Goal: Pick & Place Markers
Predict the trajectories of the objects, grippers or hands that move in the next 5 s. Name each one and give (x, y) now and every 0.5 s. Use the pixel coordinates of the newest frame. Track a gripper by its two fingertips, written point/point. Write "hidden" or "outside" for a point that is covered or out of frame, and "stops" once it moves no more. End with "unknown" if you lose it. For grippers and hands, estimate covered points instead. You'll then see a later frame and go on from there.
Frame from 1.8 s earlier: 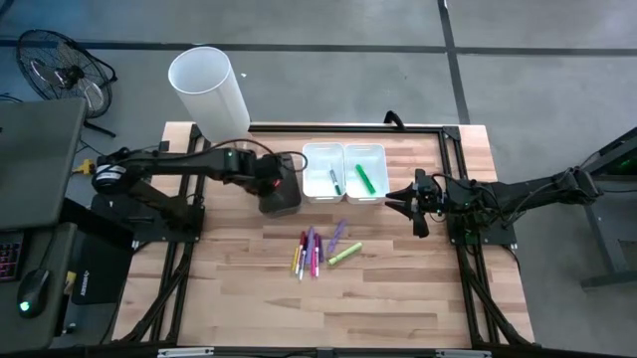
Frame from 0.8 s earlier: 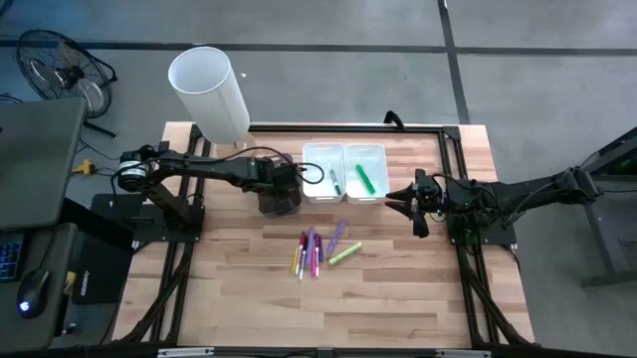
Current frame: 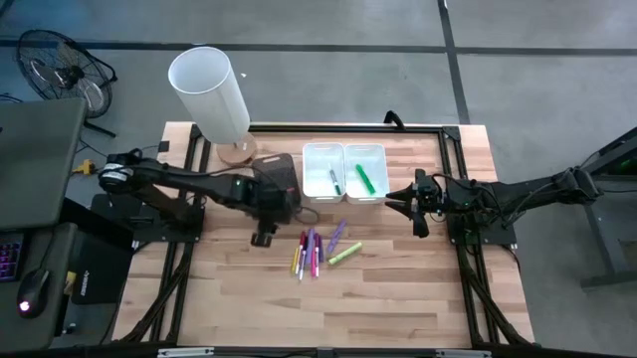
robot's left gripper: (281, 219)/(279, 228) (284, 250)/(276, 255) (298, 259)/(290, 261) (292, 252)/(291, 261) (291, 251)/(296, 258) (290, 252)/(296, 258) (284, 249)/(288, 254) (284, 252)/(285, 254) (285, 252)/(286, 254) (283, 240)/(284, 242) (271, 224)/(273, 226)

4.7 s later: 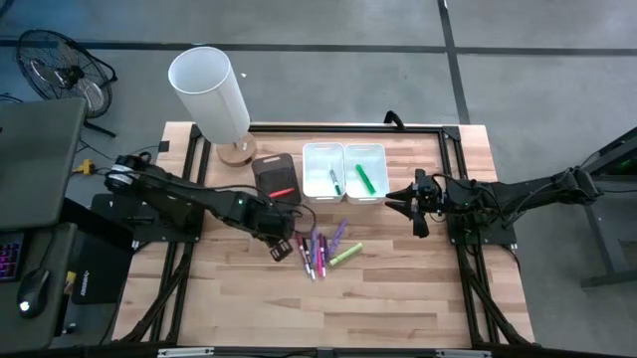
yellow marker: hidden hidden hidden hidden hidden hidden (278, 189) (281, 202) (282, 208) stops
robot's left gripper: (280, 234)/(281, 236) (266, 218)/(268, 220) (268, 186)/(269, 188) (275, 177)/(276, 179) (279, 185)/(280, 187) (278, 185)/(279, 187) (280, 187)/(281, 190) (280, 186)/(281, 192) (280, 189)/(281, 195) (284, 211)/(285, 217) (279, 238)/(278, 245)

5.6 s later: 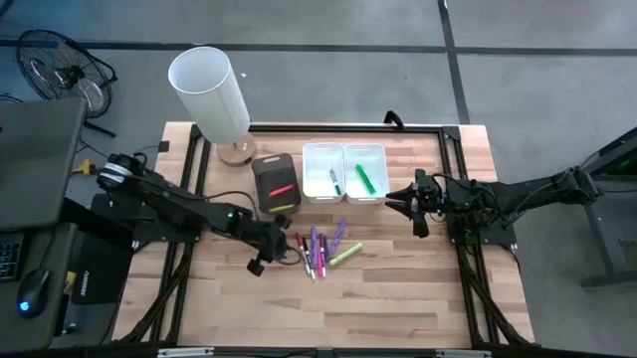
white marker with pink cap: (303, 254) (303, 254) (303, 254) (303, 254) (303, 254) (302, 254) (301, 254) (299, 255) (299, 255) (305, 255) (326, 247)
robot's left gripper: (290, 251)/(287, 257) (296, 247)/(291, 252) (303, 244)/(294, 252) (302, 247)/(294, 253) (304, 248)/(295, 255) (300, 248)/(292, 255) (298, 248)/(290, 255) (300, 249)/(291, 256) (295, 252)/(292, 254) (303, 253)/(301, 255) (329, 250)/(327, 252)

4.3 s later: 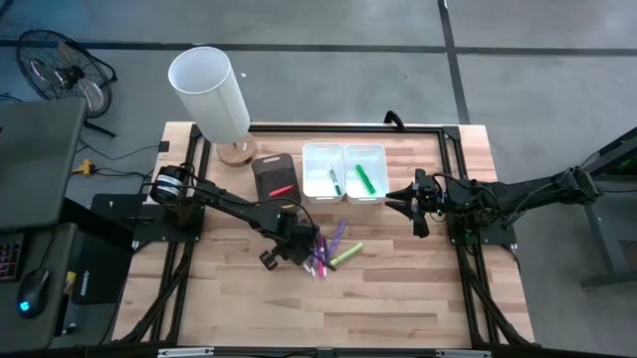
white marker with pink cap: (299, 255) (314, 255) (344, 237) (371, 218) (380, 198) stops
robot's left gripper: (295, 253)/(294, 254) (317, 252)/(315, 254) (341, 240)/(340, 242) (366, 215)/(366, 217) (376, 198)/(377, 201) (382, 196)/(382, 199) (381, 196)/(381, 199) (381, 197)/(381, 199) (381, 196)/(381, 200) (379, 191)/(380, 203) (347, 168)/(349, 181)
robot's right gripper: (385, 203)/(385, 197) (385, 203)/(385, 197) (385, 203)/(385, 197) (386, 204)/(386, 198) (405, 209)/(404, 203) (401, 195)/(401, 188) (393, 198)/(392, 190) (388, 197)/(388, 192) stops

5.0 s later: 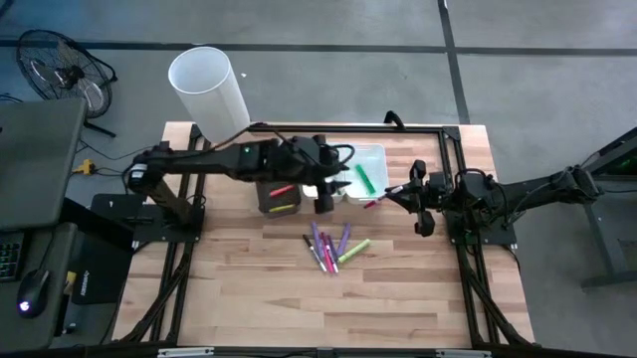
white marker with pink cap: (383, 197) (381, 191) (367, 182) (340, 171) (326, 168) (323, 171) (322, 178) (320, 185) stops
robot's left gripper: (347, 168)/(349, 181) (330, 170)/(332, 182) (306, 168)/(310, 178) (291, 178)/(294, 187) (275, 180)/(275, 189) (273, 186)/(272, 197) (273, 191)/(271, 201) (272, 191)/(270, 202) (273, 190)/(271, 200) (273, 188)/(271, 198) (273, 185)/(272, 195)
robot's right gripper: (386, 194)/(386, 192) (384, 188)/(384, 186) (373, 179)/(373, 177) (334, 162)/(335, 160) (320, 158)/(321, 156) (320, 165)/(321, 164) (319, 167)/(324, 165) (324, 169)/(328, 165) (330, 183)/(331, 175) (353, 226)/(350, 214) (369, 245)/(363, 232)

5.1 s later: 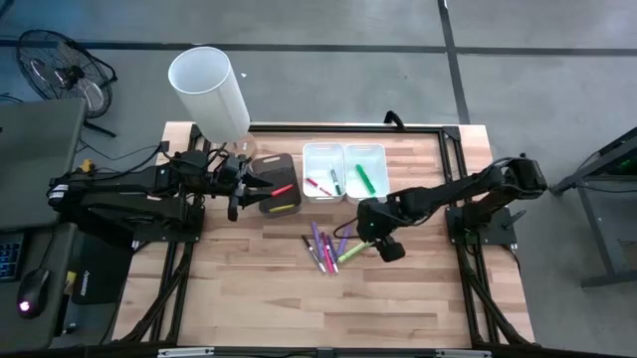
light green highlighter: (354, 251) (354, 251) (354, 251) (354, 249) (353, 248) (358, 245) (354, 211) (361, 177) (367, 167) stops
robot's right gripper: (369, 247)/(363, 234) (364, 255)/(357, 242) (361, 257)/(355, 246) (361, 255)/(358, 247) (362, 253)/(362, 250) (363, 251)/(364, 247) (358, 220)/(359, 216) (360, 182)/(363, 180) (367, 175)/(371, 174) stops

